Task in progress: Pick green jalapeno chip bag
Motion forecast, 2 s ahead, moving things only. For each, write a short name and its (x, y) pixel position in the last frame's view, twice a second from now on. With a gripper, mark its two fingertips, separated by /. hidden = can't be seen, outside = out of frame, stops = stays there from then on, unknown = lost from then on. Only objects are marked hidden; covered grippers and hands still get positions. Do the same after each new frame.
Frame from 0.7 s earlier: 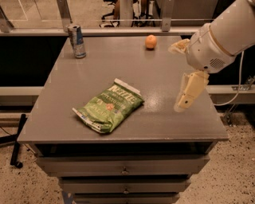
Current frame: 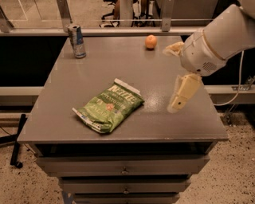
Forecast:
green jalapeno chip bag: (109, 106) (109, 106) (109, 106) (110, 104) (113, 98)
robot gripper: (171, 111)/(164, 51) (144, 116)/(142, 66) (125, 115)/(127, 77) (119, 105)/(120, 88) (119, 95)/(120, 92)

